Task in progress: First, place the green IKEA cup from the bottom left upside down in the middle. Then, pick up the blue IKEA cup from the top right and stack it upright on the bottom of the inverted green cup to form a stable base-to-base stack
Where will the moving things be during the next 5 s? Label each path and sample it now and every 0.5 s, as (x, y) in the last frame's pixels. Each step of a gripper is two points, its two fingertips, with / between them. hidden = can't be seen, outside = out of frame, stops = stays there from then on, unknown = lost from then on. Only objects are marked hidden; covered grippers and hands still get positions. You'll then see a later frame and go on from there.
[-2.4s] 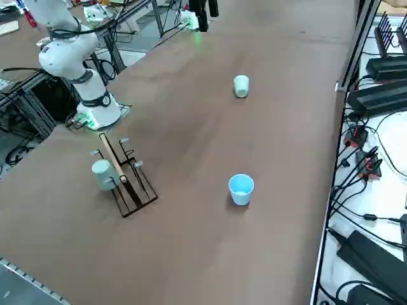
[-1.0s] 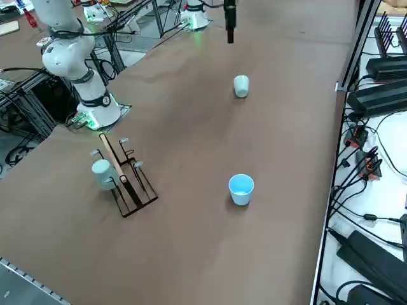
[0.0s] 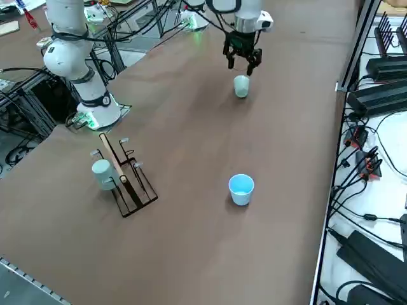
pale green cup: (241, 86) (241, 86) (241, 86) (241, 86) (241, 86) (241, 86) (242, 86) (242, 86) (243, 85) (244, 84) (236, 92)
gripper: (249, 74)/(231, 67) (250, 74)/(231, 70) (252, 79)/(233, 78) (253, 84)/(234, 84) (253, 87)/(234, 87) (253, 89)/(234, 89) (252, 91)/(233, 91) stops

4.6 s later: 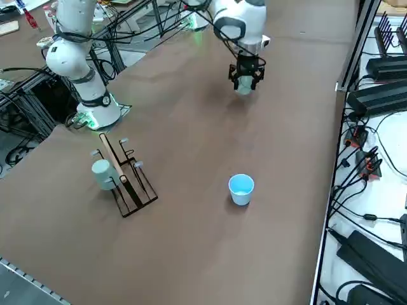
pale green cup: (244, 84) (233, 95) (221, 106) (210, 117) (202, 127) (199, 131) (197, 133) (195, 135) stops
gripper: (253, 89)/(236, 89) (249, 95)/(229, 91) (236, 111)/(215, 103) (214, 122)/(198, 110) (203, 132)/(191, 121) (196, 133)/(188, 123) (194, 136)/(186, 125) (195, 135)/(187, 124) (197, 128)/(189, 117) (201, 110)/(193, 99) (214, 88)/(207, 77)

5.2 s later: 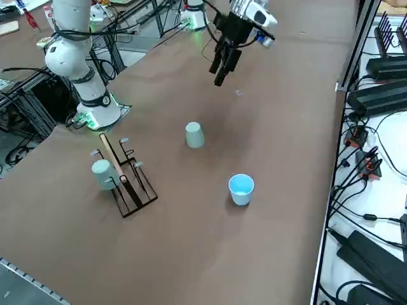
blue cup: (241, 189) (241, 189) (241, 189) (241, 189) (241, 189) (241, 184) (241, 177) (239, 158) (235, 130) (231, 101) (220, 93)
gripper: (217, 85)/(212, 73) (225, 113)/(226, 94) (239, 152)/(239, 131) (240, 172)/(239, 152) (242, 184)/(239, 166) (239, 186)/(238, 178) (239, 181)/(239, 180) (237, 143)/(237, 142) (237, 109)/(237, 108) (232, 97)/(232, 97) (222, 89)/(222, 89)

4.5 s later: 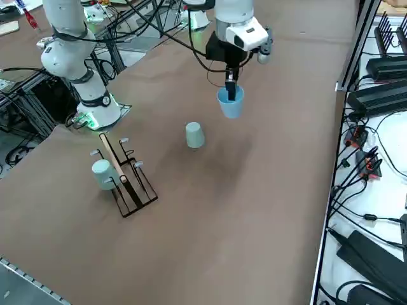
blue cup: (231, 101) (220, 93) (209, 105) (202, 111) (198, 112) (194, 114) (193, 115) stops
gripper: (232, 97)/(232, 97) (222, 89)/(222, 89) (211, 100)/(211, 99) (204, 109)/(205, 108) (199, 109)/(200, 108) (197, 110)/(197, 110) (195, 111)/(196, 111) (194, 113)/(195, 112) (193, 115)/(195, 112) (191, 119)/(196, 106) (192, 117)/(198, 103)

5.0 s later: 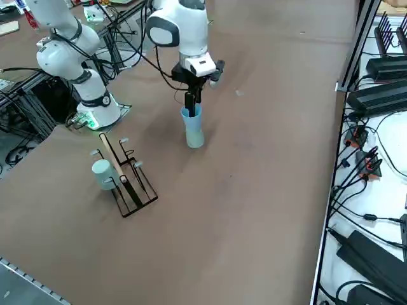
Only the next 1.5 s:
gripper: (192, 117)/(198, 103) (193, 108)/(200, 94) (198, 87)/(205, 73) (200, 64)/(210, 48)

